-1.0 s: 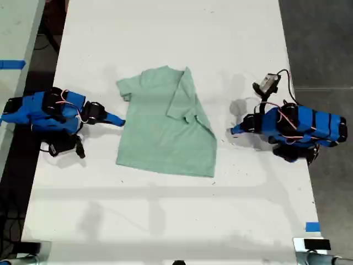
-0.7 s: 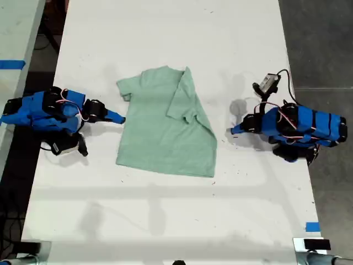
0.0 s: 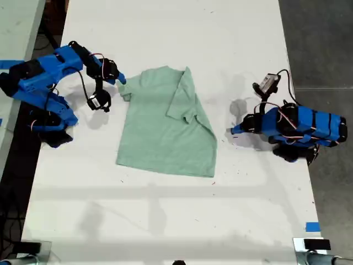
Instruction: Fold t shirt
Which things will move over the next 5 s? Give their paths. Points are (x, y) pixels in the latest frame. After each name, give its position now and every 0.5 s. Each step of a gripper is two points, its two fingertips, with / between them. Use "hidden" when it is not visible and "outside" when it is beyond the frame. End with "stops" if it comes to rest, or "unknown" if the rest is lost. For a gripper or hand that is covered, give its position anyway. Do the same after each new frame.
robot's left gripper: (119, 80)/(124, 80) (117, 78)/(122, 78) (116, 72)/(122, 71) (122, 81)/(124, 81) (142, 83)/(143, 83) (166, 94)/(170, 94) (142, 82)/(142, 82) (126, 116)/(126, 116) stops

